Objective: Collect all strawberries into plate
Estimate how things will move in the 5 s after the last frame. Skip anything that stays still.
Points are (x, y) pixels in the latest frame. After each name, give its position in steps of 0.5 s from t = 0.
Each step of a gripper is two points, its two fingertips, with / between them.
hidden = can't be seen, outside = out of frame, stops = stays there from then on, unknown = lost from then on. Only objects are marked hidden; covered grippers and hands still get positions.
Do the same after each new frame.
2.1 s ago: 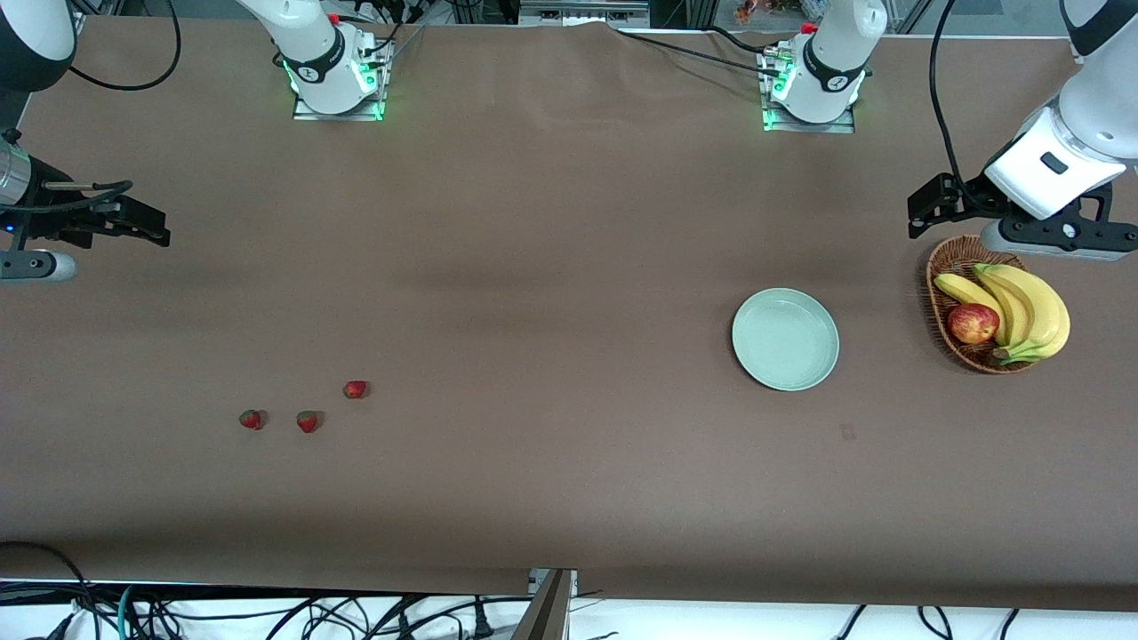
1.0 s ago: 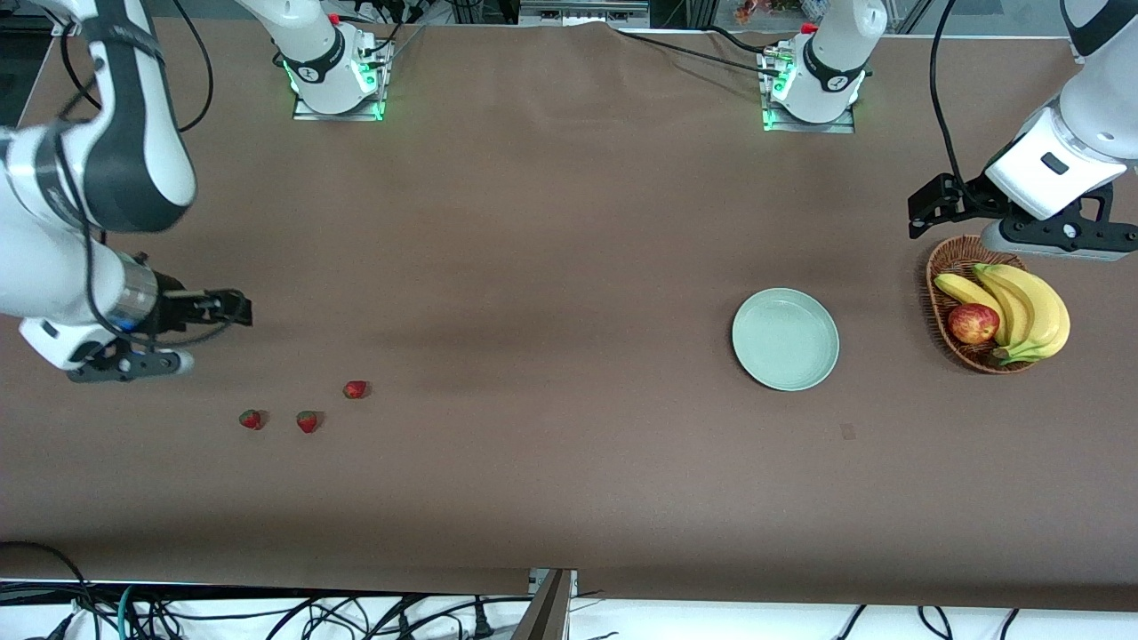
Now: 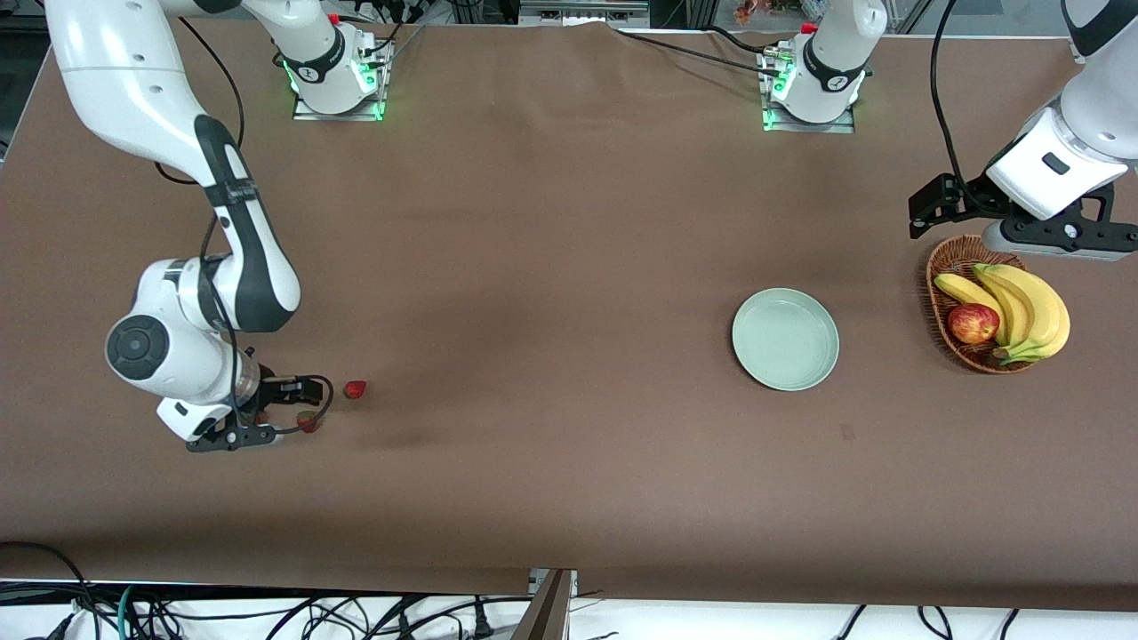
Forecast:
red strawberry: (308, 421) (308, 421) (308, 423) (347, 426) hidden hidden hidden hidden (615, 320) stops
robot's right gripper: (263, 408)/(314, 402) (281, 422)/(328, 417) (298, 423)/(316, 420) (316, 432)/(333, 429) (468, 396)/(485, 398) (589, 337)/(605, 338) (610, 319)/(625, 321) (608, 314)/(639, 316) (556, 345)/(604, 348) (452, 386)/(502, 385) (417, 387)/(465, 384)

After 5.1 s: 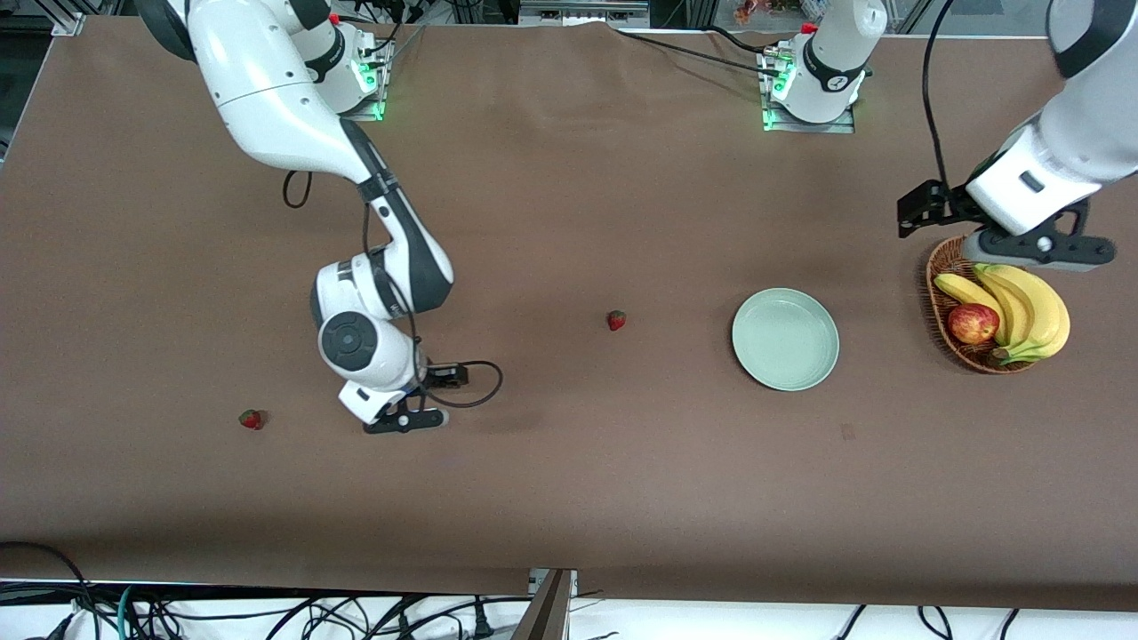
red strawberry: hidden hidden (356, 389) (356, 389) (356, 389) (356, 390) (368, 393) (442, 389) (554, 354) (613, 324) (631, 314)
robot's left gripper: (902, 232)/(972, 239) (796, 279)/(854, 288) (673, 298)/(727, 299) (612, 317)/(660, 316) (600, 317)/(639, 316) (607, 324)/(632, 323) (625, 327)/(639, 327) (739, 357)/(755, 362) (805, 362)/(818, 371) (793, 361)/(812, 374) (784, 353)/(824, 382)
robot's right gripper: (408, 389)/(455, 384) (343, 394)/(391, 387) (333, 388)/(380, 382) (329, 387)/(375, 381) (332, 388)/(374, 383) (345, 388)/(366, 386) (351, 391)/(368, 389) (429, 394)/(447, 394) (553, 355)/(570, 357) (624, 309)/(640, 310) (626, 303)/(650, 305)

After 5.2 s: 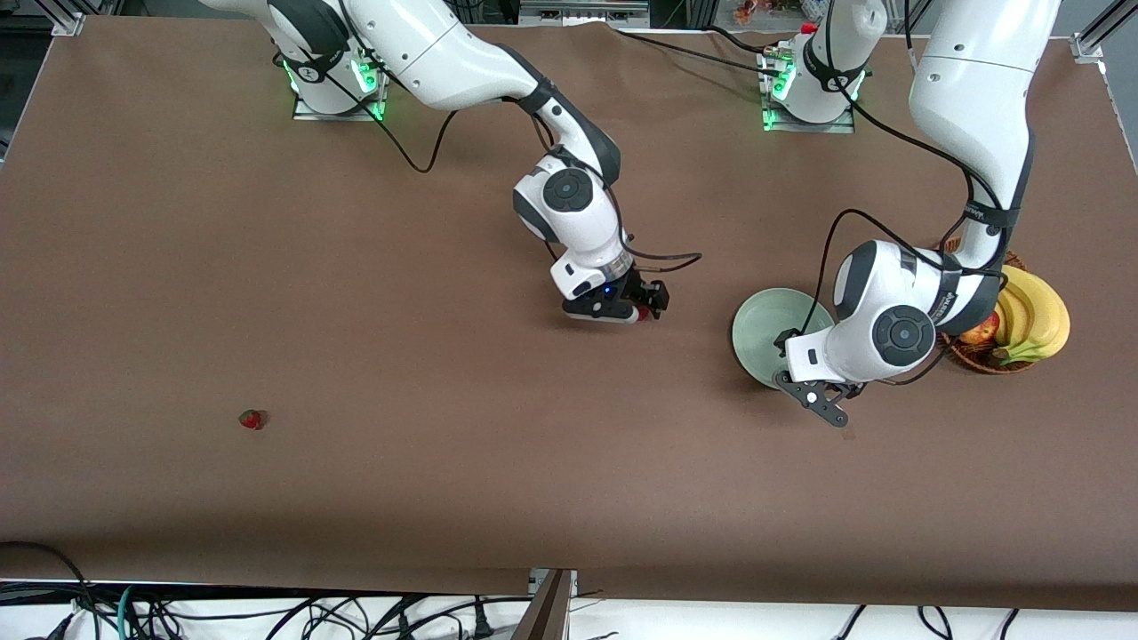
red strawberry: (638, 309) (638, 309) hidden hidden hidden hidden hidden hidden hidden hidden (772, 350)
red strawberry: (253, 420) (253, 420) (253, 420) (253, 420) (253, 420) (253, 420) (253, 420) (255, 421) (354, 418) (465, 394) (569, 356)
robot's left gripper: (784, 352)/(824, 382) (758, 341)/(802, 367) (654, 316)/(703, 323) (618, 311)/(664, 306) (618, 308)/(655, 303) (632, 311)/(649, 309) (703, 328)/(724, 329) (781, 342)/(800, 349) (765, 342)/(786, 351) (764, 335)/(811, 355) (779, 332)/(829, 351)
robot's right gripper: (619, 311)/(656, 314) (524, 369)/(571, 374) (396, 405)/(444, 405) (279, 414)/(330, 406) (211, 412)/(262, 402) (221, 419)/(271, 407) (231, 420)/(269, 411) (243, 418)/(260, 415) (325, 422)/(341, 419) (480, 392)/(495, 393) (580, 349)/(595, 352)

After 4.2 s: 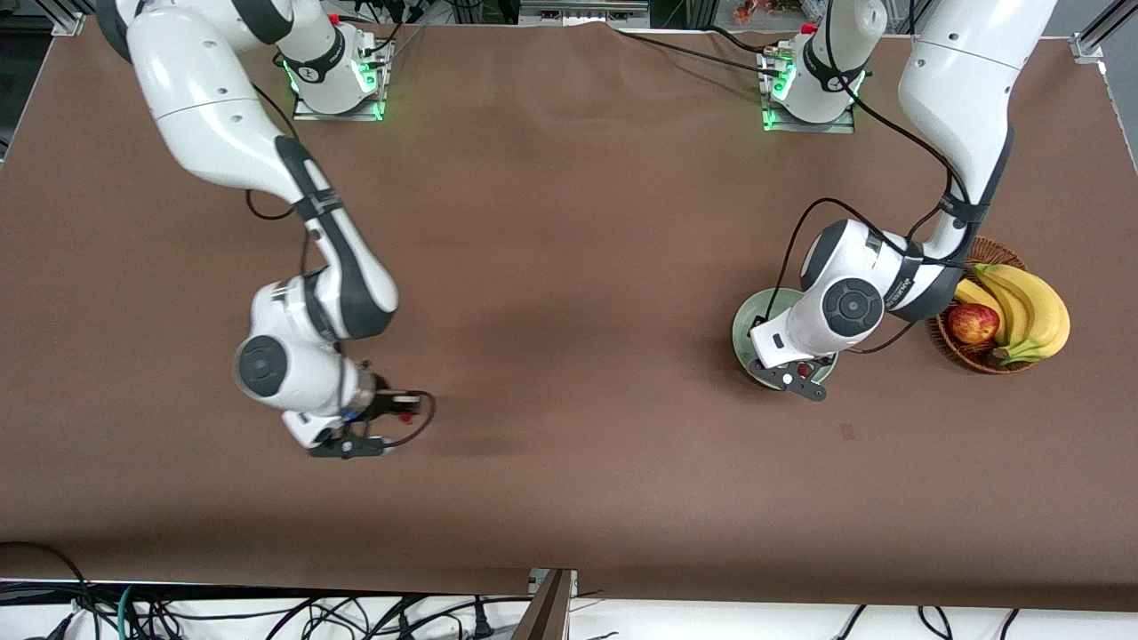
red strawberry: (404, 416) (507, 378) (610, 341) (638, 316) hidden hidden (644, 309) hidden hidden hidden hidden
robot's left gripper: (760, 340)/(793, 354) (775, 332)/(823, 351) (779, 332)/(828, 351) (774, 330)/(823, 349) (771, 329)/(820, 348) (730, 322)/(780, 334) (652, 316)/(700, 316) (624, 318)/(669, 312) (618, 310)/(659, 303) (629, 301)/(645, 298) (685, 309)/(699, 309)
robot's right gripper: (395, 411)/(410, 410) (528, 374)/(543, 376) (608, 334)/(622, 337) (636, 306)/(651, 308) (622, 315)/(658, 320) (501, 361)/(551, 368) (308, 364)/(363, 365) (188, 322)/(253, 321) (135, 283)/(205, 284) (88, 253)/(162, 255) (86, 250)/(160, 253)

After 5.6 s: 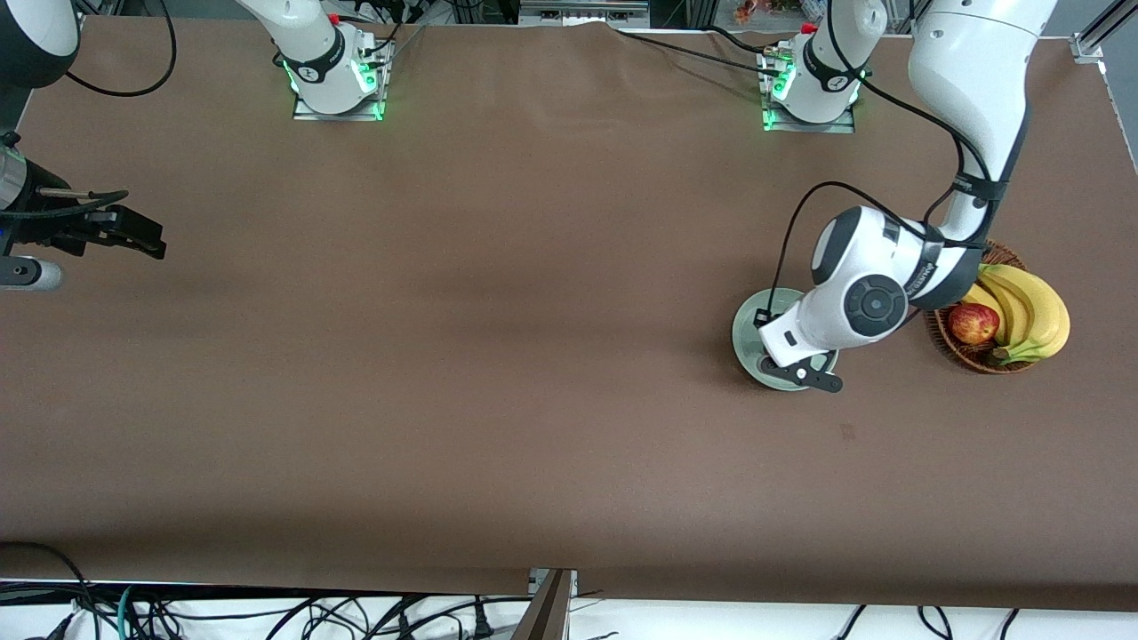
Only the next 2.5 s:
robot's left gripper: (768, 330)/(783, 334) (772, 336)/(786, 341) (765, 331)/(804, 346) (793, 318)/(847, 337) (849, 272)/(918, 289) (892, 238)/(968, 249)

